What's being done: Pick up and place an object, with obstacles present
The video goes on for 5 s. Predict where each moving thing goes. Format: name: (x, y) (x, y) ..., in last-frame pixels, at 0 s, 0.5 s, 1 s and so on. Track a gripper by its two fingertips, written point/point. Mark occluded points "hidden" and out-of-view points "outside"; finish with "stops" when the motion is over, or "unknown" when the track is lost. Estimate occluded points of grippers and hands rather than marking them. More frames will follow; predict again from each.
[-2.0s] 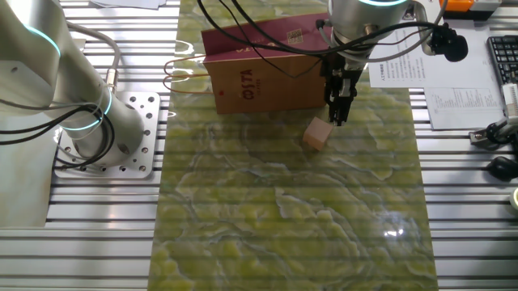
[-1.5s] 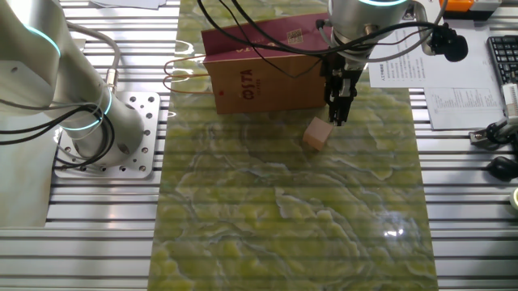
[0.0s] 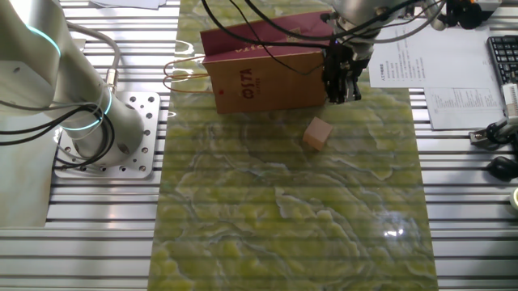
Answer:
gripper: (329, 102)/(329, 103) (329, 105)/(329, 105) (330, 112)/(330, 112) (330, 120)/(330, 120) (326, 125)/(330, 131) (316, 120)/(332, 138) (311, 118)/(328, 136) (307, 117)/(330, 139) (306, 119)/(329, 141) (303, 120)/(326, 142) (305, 125)/(323, 142)

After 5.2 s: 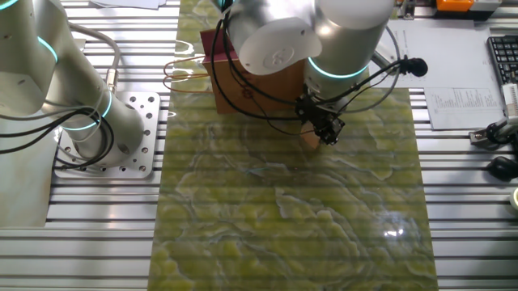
small wooden block: (314, 133) (314, 131) (316, 125) (315, 118) (311, 105) (308, 98) (311, 96) (317, 95) (318, 95) (318, 95) (317, 68)
gripper: (305, 125)/(322, 141) (308, 126)/(321, 139) (311, 115)/(323, 130) (308, 107)/(320, 123) (304, 92)/(316, 108) (301, 88)/(315, 103) (305, 86)/(322, 101) (311, 83)/(327, 99) (312, 84)/(327, 100) (310, 84)/(325, 100) (309, 67)/(326, 83)

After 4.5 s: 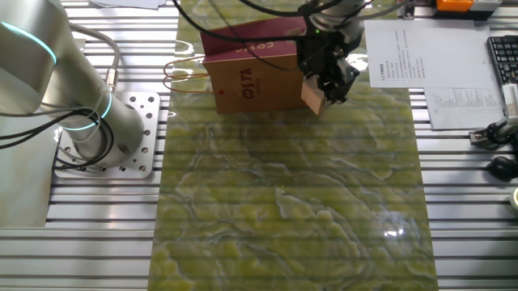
small wooden block: (318, 95) (317, 68) (316, 42) (316, 19) (316, 12) (316, 13) (313, 4) hidden hidden hidden hidden
gripper: (310, 84)/(326, 100) (309, 73)/(325, 89) (307, 42)/(322, 59) (305, 9)/(316, 25) (305, 4)/(315, 21) (305, 4)/(316, 20) outside/(313, 7) outside outside stops

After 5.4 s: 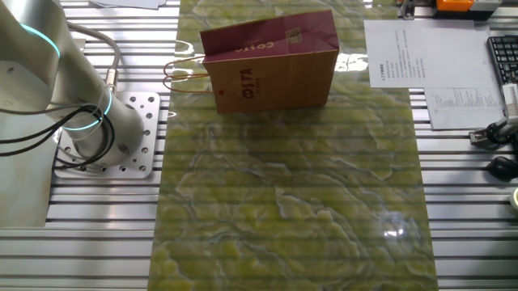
small wooden block: hidden hidden hidden hidden hidden hidden (289, 1) (287, 4) (286, 8) stops
gripper: outside outside outside outside outside outside outside/(287, 3) outside/(285, 12) (280, 5)/(284, 18) stops

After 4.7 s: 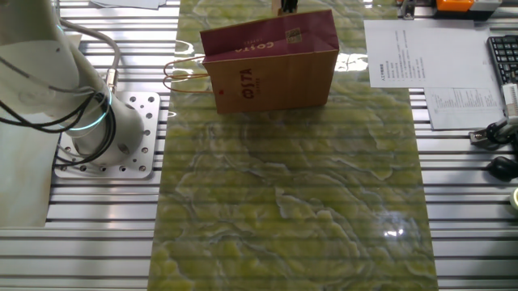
small wooden block: (285, 11) (285, 11) (287, 12) (288, 16) (289, 20) stops
gripper: (280, 5)/(285, 18) (279, 5)/(284, 18) (281, 10)/(286, 24) (282, 16)/(286, 29) (283, 19)/(287, 32) (283, 22)/(287, 35) (283, 23)/(287, 35) (283, 22)/(288, 35) (281, 10)/(291, 34) outside/(290, 25) outside/(288, 14)

